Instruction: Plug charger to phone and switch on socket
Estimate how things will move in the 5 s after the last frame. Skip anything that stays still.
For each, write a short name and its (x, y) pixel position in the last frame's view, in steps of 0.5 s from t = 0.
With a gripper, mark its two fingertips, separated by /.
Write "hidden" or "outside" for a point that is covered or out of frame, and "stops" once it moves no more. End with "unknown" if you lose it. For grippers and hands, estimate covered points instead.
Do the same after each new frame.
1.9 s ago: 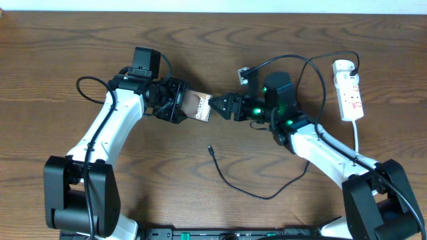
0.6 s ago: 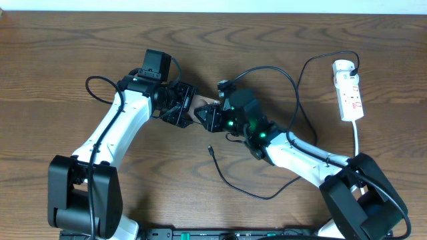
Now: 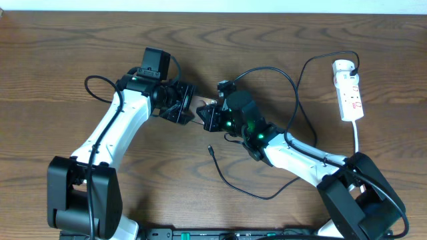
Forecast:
Galaxy smartphone: (199, 110) (220, 90) (238, 71) (243, 55) (245, 50) (236, 53) (227, 57) (221, 57) (218, 56) (215, 54) (214, 54)
robot's left gripper: (194, 113)/(199, 97) (196, 106)/(197, 102) (211, 92)/(216, 85) (216, 78)/(225, 67) (205, 57)/(210, 46) (205, 57)/(210, 46) (207, 58)/(213, 47) (207, 53)/(211, 43) (210, 50)/(214, 41) (212, 47)/(215, 41) (212, 44)/(213, 43)
robot's right gripper: (198, 111)/(199, 111) (215, 97)/(216, 97) (240, 72)/(240, 72) (247, 58)/(247, 58) (248, 52)/(248, 53) (236, 55)/(236, 56) (223, 61)/(223, 61) (220, 61)/(220, 61) (215, 60)/(215, 60) stops

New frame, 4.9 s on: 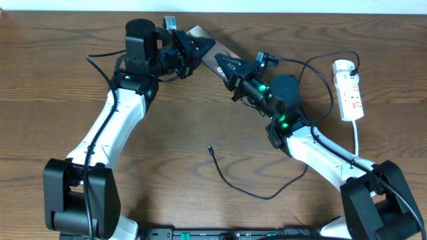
Galaxy smartphone: (214, 54) (214, 56) (214, 58) (212, 60) (199, 63) (167, 55) (158, 54) stops
robot's left gripper: (212, 44)/(212, 43) (211, 44)/(211, 43) (208, 47)/(208, 46) (214, 52)/(215, 52) (199, 52)/(199, 51) (164, 44)/(164, 43) (158, 44)/(157, 43) stops
robot's right gripper: (216, 59)/(216, 59) (214, 62)/(214, 69) (243, 44)/(249, 59) (246, 71)/(264, 82) (238, 90)/(260, 96) (223, 100)/(251, 99) (199, 127)/(227, 119) (195, 146)/(213, 139) (207, 155)/(216, 153) (210, 151)/(211, 151) (223, 126)/(223, 126)

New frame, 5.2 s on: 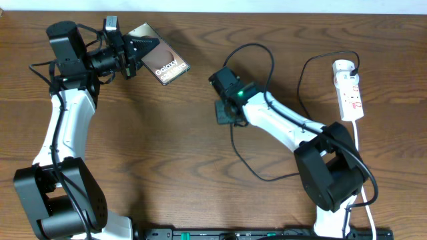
Galaxy smartphone: (157, 54) (157, 54) (157, 54) (157, 54) (157, 55) (157, 55) (157, 56) (157, 59) (157, 62) stops
black charging cable: (313, 135) (313, 135) (313, 135) (313, 134) (313, 134) (313, 131) (311, 124) (303, 124) (294, 128) stops
robot's left gripper: (157, 44)/(157, 43) (158, 44)/(158, 43) (158, 44)/(158, 43) (158, 44)/(158, 43) (158, 44)/(158, 43) (158, 44)/(158, 43) (159, 45)/(158, 44) (160, 48)/(160, 47) (162, 51)/(162, 51) stops
robot's right gripper: (231, 112)/(231, 112) (236, 112)/(236, 112) (237, 116)/(239, 116) (233, 122)/(238, 122) (235, 122)/(235, 122) (221, 113)/(221, 113) (221, 96)/(221, 96) (205, 101)/(205, 101) (185, 109)/(185, 109) stops

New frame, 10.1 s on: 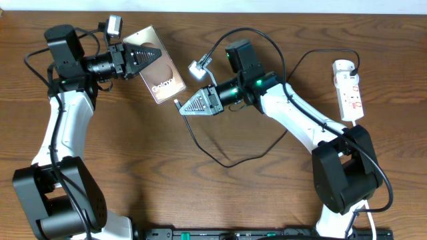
robot's right gripper: (182, 112)/(182, 112) (185, 114)/(185, 114) (184, 111)/(184, 111) (183, 112)/(183, 112) (183, 112)/(183, 112) (181, 110)/(181, 110) (181, 111)/(181, 111) (183, 107)/(183, 107) (181, 105)/(181, 105) (180, 102)/(180, 102) (180, 101)/(181, 100)

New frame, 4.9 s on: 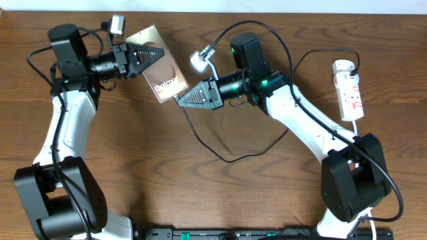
Galaxy smartphone: (157, 64) (167, 70) (178, 76) (189, 84) (201, 95) (212, 106) (218, 114) (218, 117) stops
black charging cable: (290, 129) (293, 130) (296, 131) (300, 133) (308, 135) (316, 138) (319, 141) stops
robot's left gripper: (163, 54)/(163, 53) (167, 57)/(167, 57) (171, 65)/(171, 65) (196, 74)/(197, 73) (219, 90)/(219, 90) (216, 98)/(216, 98) (222, 108)/(223, 107) (221, 112)/(222, 111) (218, 112)/(221, 111) (214, 113)/(219, 111) (212, 114)/(218, 112)
robot's right gripper: (180, 102)/(180, 102) (194, 89)/(195, 87) (230, 82)/(237, 84) (244, 77)/(256, 76) (248, 77)/(261, 75) (248, 78)/(263, 76) (250, 81)/(264, 78) (252, 82)/(267, 80) (253, 84)/(270, 82) stops

